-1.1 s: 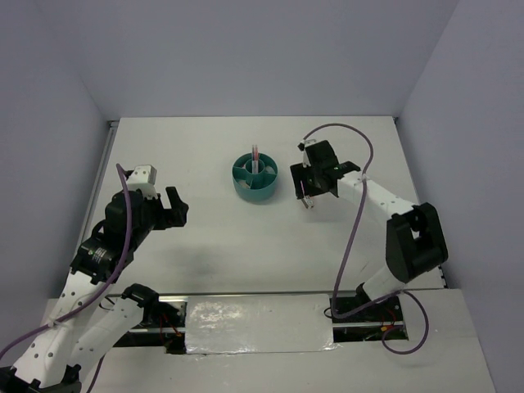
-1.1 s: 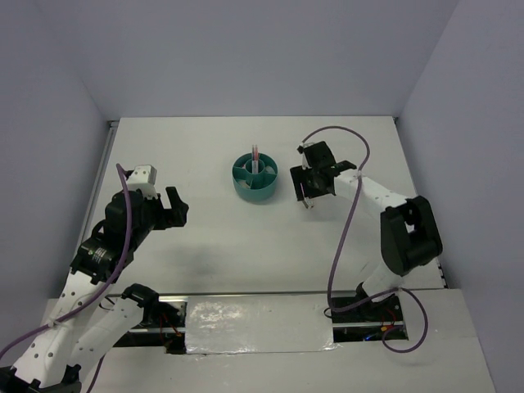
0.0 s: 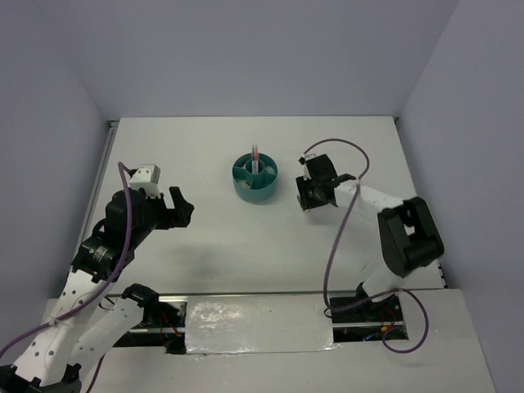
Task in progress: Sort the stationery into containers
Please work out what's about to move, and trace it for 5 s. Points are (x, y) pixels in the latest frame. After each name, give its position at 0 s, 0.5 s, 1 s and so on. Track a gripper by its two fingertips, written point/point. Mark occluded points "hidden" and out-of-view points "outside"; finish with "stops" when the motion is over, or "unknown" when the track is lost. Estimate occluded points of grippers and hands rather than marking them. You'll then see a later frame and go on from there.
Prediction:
small pink and white stapler: (305, 201) (283, 206) (265, 212) (250, 216) (258, 209) (271, 198) (269, 183) (266, 178) (264, 180) (264, 181) hidden
robot's left gripper: (165, 205)/(193, 206) (220, 199)/(236, 199) (245, 210)/(260, 210) (243, 205)/(254, 206) (249, 204)/(255, 205) (270, 186)/(276, 192) (274, 163)/(279, 170) (269, 159)/(274, 166) (268, 167)/(273, 173) (266, 166)/(272, 173) (263, 164)/(273, 175)
robot's right gripper: (302, 205)/(311, 202) (259, 216)/(268, 209) (249, 217)/(259, 210) (245, 220)/(255, 212) (243, 228)/(262, 210) (286, 228)/(308, 209) (286, 237)/(308, 218) stops

